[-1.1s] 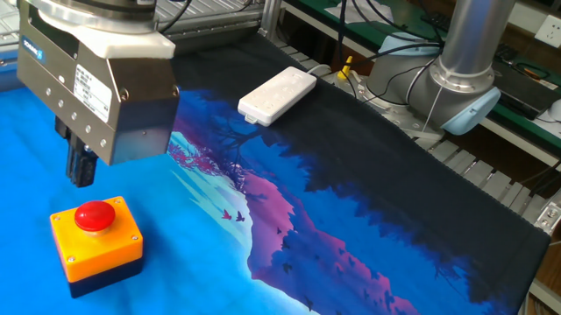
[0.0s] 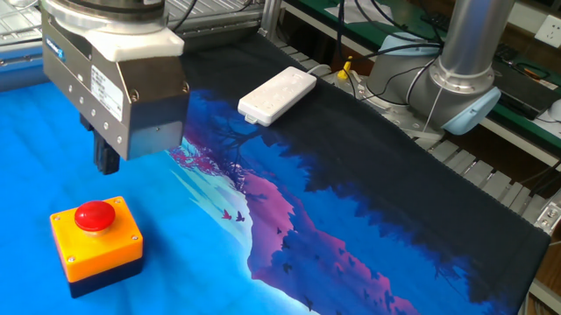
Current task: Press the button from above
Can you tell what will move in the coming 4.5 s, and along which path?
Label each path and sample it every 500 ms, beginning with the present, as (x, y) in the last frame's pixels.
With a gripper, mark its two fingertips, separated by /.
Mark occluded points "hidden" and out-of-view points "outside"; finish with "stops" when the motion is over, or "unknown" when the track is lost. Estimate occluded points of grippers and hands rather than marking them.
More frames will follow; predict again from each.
gripper: (110, 167)/(106, 163) (108, 165)/(105, 161) (91, 183)/(88, 179) (79, 198)/(75, 194) (89, 200)/(86, 196) (94, 210)/(91, 206) (92, 218)/(90, 214) (90, 224)/(87, 220) (94, 210)/(91, 206) (103, 192)/(100, 188)

